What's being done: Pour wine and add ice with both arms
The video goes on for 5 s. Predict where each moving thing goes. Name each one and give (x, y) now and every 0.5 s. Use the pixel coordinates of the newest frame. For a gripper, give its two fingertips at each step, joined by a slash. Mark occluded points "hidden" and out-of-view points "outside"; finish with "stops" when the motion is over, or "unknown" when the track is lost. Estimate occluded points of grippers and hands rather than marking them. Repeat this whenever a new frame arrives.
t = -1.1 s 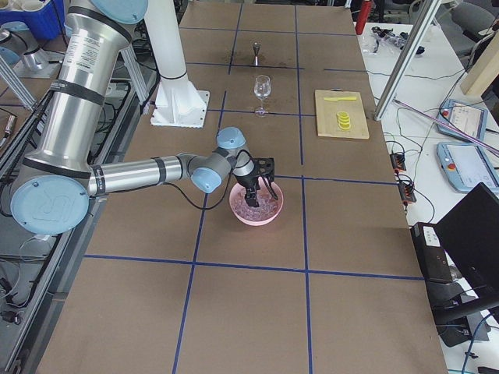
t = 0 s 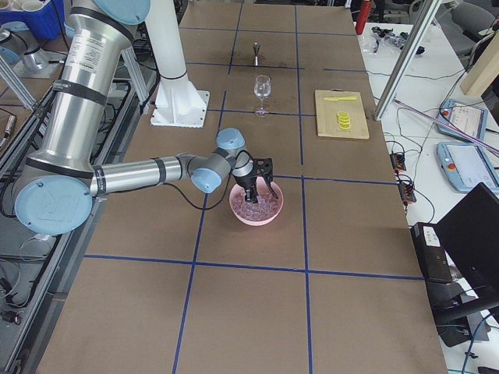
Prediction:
clear ice cube: (252, 201) (263, 174) (270, 144) (268, 106) (266, 84) (264, 79) (262, 77) (262, 84) (263, 90) (263, 94) (263, 94)
robot's right gripper: (256, 198)/(256, 203) (264, 174)/(264, 179) (278, 141)/(278, 146) (275, 100)/(275, 104) (265, 79)/(265, 82) (264, 74)/(264, 77) (262, 77)/(262, 80) (260, 77)/(260, 80) (260, 69)/(258, 80) (274, 81)/(275, 93) (290, 113)/(297, 127)

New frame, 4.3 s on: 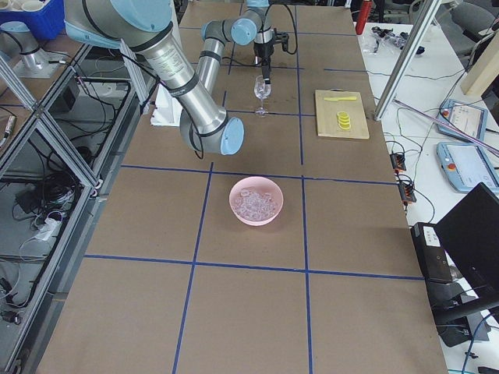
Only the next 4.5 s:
robot's right gripper: (269, 75)/(268, 86) (287, 101)/(292, 114) (291, 149)/(303, 165) (268, 207)/(280, 228) (248, 251)/(253, 278) (259, 246)/(262, 274) (262, 235)/(265, 262) stops

